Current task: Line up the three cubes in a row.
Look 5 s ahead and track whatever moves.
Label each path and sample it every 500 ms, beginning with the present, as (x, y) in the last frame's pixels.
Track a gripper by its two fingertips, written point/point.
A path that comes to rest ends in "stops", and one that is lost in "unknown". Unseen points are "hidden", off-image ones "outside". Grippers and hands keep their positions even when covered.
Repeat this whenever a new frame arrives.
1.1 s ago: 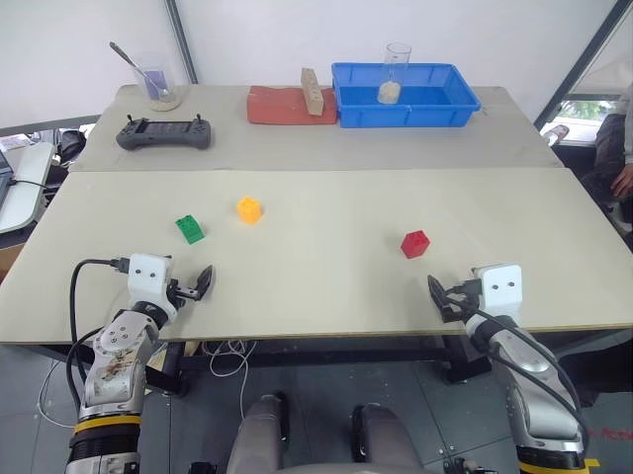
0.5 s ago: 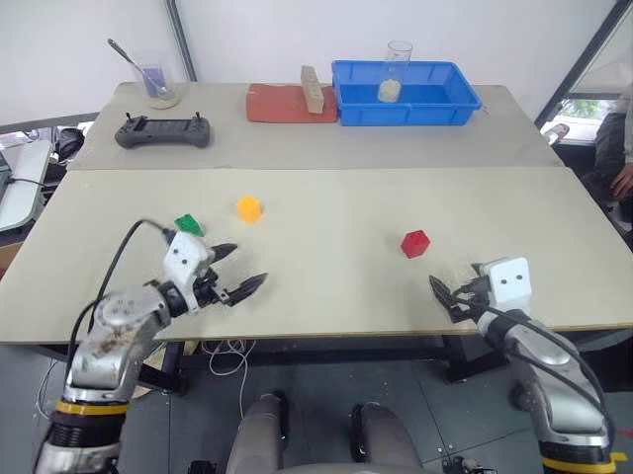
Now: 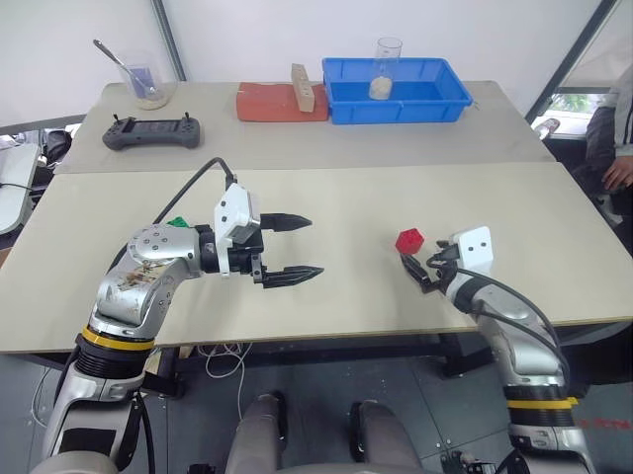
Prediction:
red cube: (409, 242) (412, 243) (378, 251) (320, 266) (344, 276) (369, 273) stops
green cube: (180, 231) (185, 229) (183, 229) (183, 229) (182, 229) (180, 231) (187, 228) (194, 226) (190, 226) stops
left gripper: (313, 222)/(324, 270) (302, 229)/(317, 272) (283, 251)/(303, 292) (253, 290)/(281, 327) (251, 292)/(281, 330) (254, 282)/(284, 315) (209, 271)/(248, 286) (163, 259)/(212, 258) (173, 234)/(215, 230) (185, 220)/(216, 220) (181, 220)/(199, 219)
right gripper: (400, 253)/(438, 241) (390, 242)/(421, 233) (365, 251)/(380, 237) (311, 276)/(315, 251) (337, 284)/(339, 261) (355, 279)/(361, 256) (332, 275)/(344, 242) (309, 270)/(327, 229) (316, 256)/(339, 219) (322, 251)/(349, 214) (327, 252)/(355, 216)

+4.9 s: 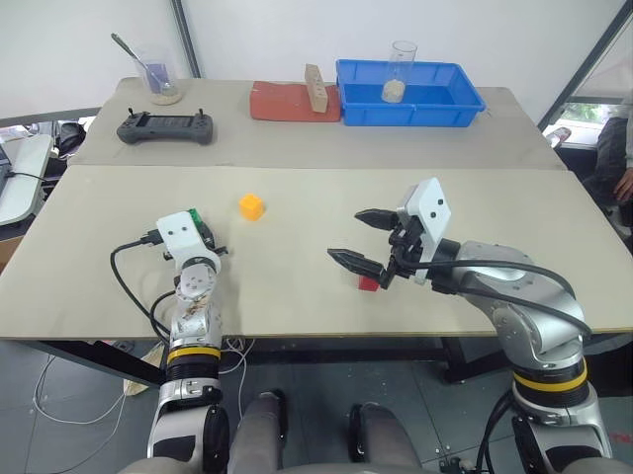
green cube: (192, 222) (233, 237) (287, 257) (341, 277) (341, 276) (340, 276) (342, 276) (342, 276) (335, 276) (341, 276) (341, 276)
yellow cube: (251, 207) (252, 207) (254, 207) (255, 206) (250, 206) (250, 207) (252, 206) (253, 207) (287, 273) (306, 276) (309, 274)
left gripper: (184, 221)/(201, 220) (225, 234)/(240, 239) (281, 252)/(290, 263) (336, 270)/(341, 287) (327, 258)/(332, 289) (273, 228)/(297, 255) (224, 199)/(259, 210) (242, 199)/(260, 207) (283, 262)/(289, 279) (302, 263)/(308, 283) (307, 260)/(312, 287)
right gripper: (326, 250)/(354, 215) (342, 261)/(369, 224) (360, 273)/(386, 235) (379, 284)/(403, 245) (372, 283)/(396, 241) (351, 261)/(376, 217) (339, 259)/(362, 216) (339, 256)/(363, 213) (351, 261)/(374, 216) (349, 276)/(371, 233) (349, 276)/(372, 232)

